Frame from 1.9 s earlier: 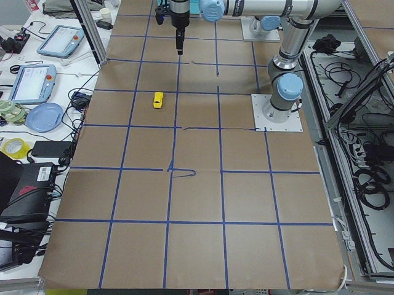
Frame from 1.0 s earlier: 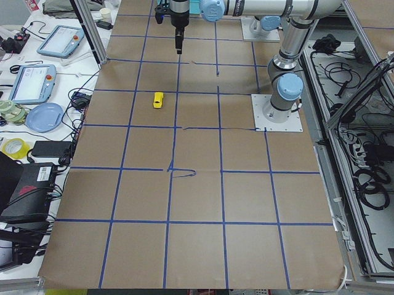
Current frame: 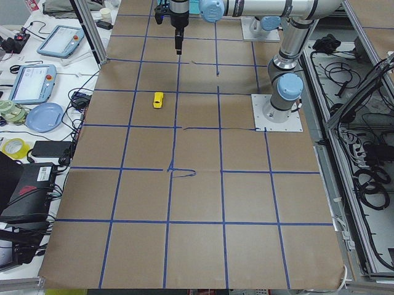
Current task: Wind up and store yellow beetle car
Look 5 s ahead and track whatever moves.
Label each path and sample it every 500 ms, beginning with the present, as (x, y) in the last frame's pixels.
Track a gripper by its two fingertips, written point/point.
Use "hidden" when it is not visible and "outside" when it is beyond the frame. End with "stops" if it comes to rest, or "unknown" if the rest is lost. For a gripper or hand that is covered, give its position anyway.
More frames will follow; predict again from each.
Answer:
robot's left gripper: (180, 55)/(181, 43) (180, 55)/(181, 42) (180, 55)/(181, 42) (180, 55)/(181, 42) (175, 58)/(176, 46) (176, 62)/(168, 51) (179, 74)/(164, 67) (172, 83)/(156, 79) (167, 92)/(151, 89) (168, 98)/(153, 96) (168, 100)/(153, 99)

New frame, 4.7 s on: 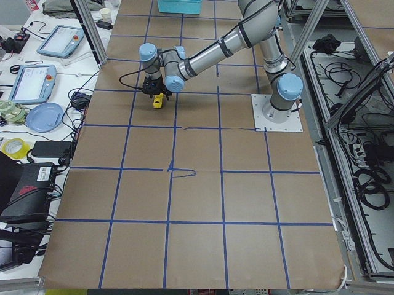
yellow beetle toy car: (158, 100) (158, 100) (158, 99) (158, 97) (158, 94) (159, 93) (161, 92) (162, 91) stops
robot's left gripper: (168, 99)/(153, 98) (167, 100)/(153, 99) (167, 100)/(153, 100) (163, 99)/(156, 99) (162, 94)/(155, 94) (163, 90)/(156, 90) (164, 90)/(157, 89) (166, 89)/(159, 89) (169, 89)/(162, 89) stops

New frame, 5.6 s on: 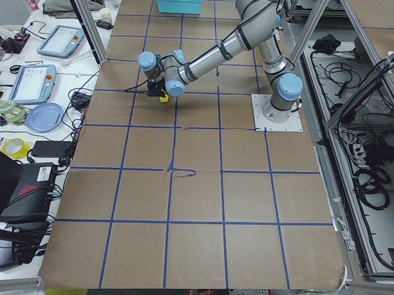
yellow beetle toy car: (164, 95) (164, 97) (164, 100) (163, 103) (163, 106) (164, 100) (165, 88) (170, 66) (174, 45) (177, 34) (177, 32)
robot's left gripper: (168, 93)/(161, 93) (168, 96)/(161, 95) (168, 100)/(161, 99) (167, 105)/(160, 105) (167, 108)/(160, 108) (167, 108)/(159, 108) (168, 104)/(153, 103) (163, 100)/(149, 93) (163, 88)/(154, 77) (165, 78)/(157, 66) (168, 69)/(165, 56)
robot's right gripper: outside outside outside outside outside outside outside outside outside outside (189, 7)/outside

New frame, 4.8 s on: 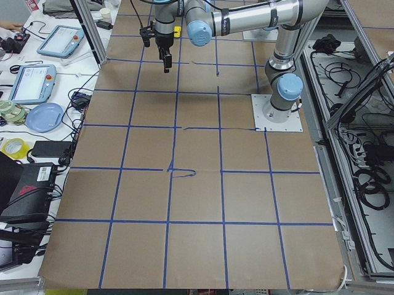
yellow beetle toy car: (177, 32) hidden hidden hidden hidden hidden (177, 32) (175, 21) (173, 10) (172, 4) hidden
robot's left gripper: (167, 73)/(162, 61) (173, 63)/(170, 51) (176, 59)/(174, 46) (177, 59)/(176, 45) (179, 58)/(179, 45) (182, 57)/(183, 44) stops
robot's right gripper: (189, 2)/outside (192, 14)/(184, 9) (190, 25)/(178, 22) (190, 30)/(177, 28) (188, 31)/(175, 31) (187, 30)/(175, 30) (186, 33)/(175, 32) (183, 34)/(177, 33) (177, 26)/(171, 25) (177, 7)/(171, 5) outside

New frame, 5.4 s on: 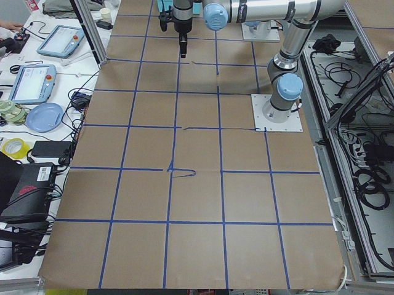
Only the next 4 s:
robot's right gripper: outside (190, 4)/(185, 4) outside outside outside outside outside outside outside

